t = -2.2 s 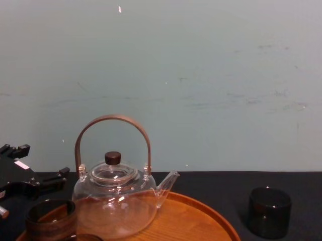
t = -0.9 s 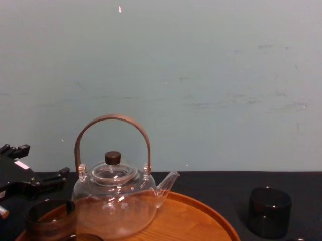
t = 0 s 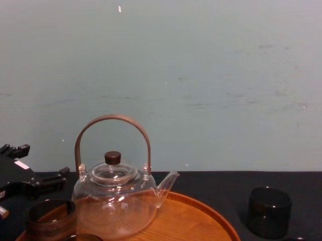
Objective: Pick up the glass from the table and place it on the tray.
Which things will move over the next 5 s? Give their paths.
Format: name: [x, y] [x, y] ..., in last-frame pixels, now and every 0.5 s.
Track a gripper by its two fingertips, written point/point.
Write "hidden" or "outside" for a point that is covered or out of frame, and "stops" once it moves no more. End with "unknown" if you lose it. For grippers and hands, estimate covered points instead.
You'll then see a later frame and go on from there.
dark tinted glass cup: [296, 240] [298, 239] [301, 238] [264, 233] [227, 228] [196, 226] [189, 232] [182, 239] stops

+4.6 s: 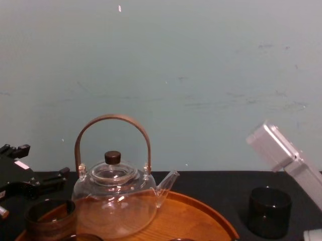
right gripper: outside outside outside [269, 235]/[290, 230] [286, 218]/[312, 206] [288, 211]/[316, 197] [275, 213]/[304, 200] [260, 217]/[288, 204] [251, 217]/[279, 204] [245, 217]/[272, 205] [245, 216]/[272, 205]

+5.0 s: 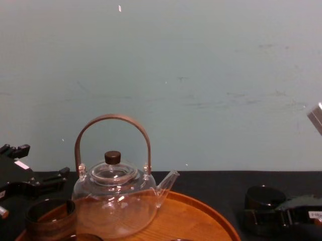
dark tinted glass cup: [265, 211] [266, 208] [264, 175] [230, 179] [199, 186] [191, 207] [191, 221] stops
right gripper: [245, 216]/[272, 205] [247, 212]/[273, 201] [243, 180]/[271, 168] [210, 185]/[237, 170] [180, 194]/[206, 178] [173, 215]/[198, 197] [173, 230]/[197, 211] [173, 231]/[198, 213] [173, 236]/[200, 215] [175, 235]/[201, 214] [196, 235]/[219, 213]

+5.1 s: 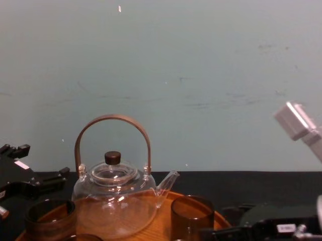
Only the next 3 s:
right gripper: [201, 235]/[223, 212] [237, 208]/[261, 188] [278, 169]/[310, 161] [299, 178]/[321, 168] stops

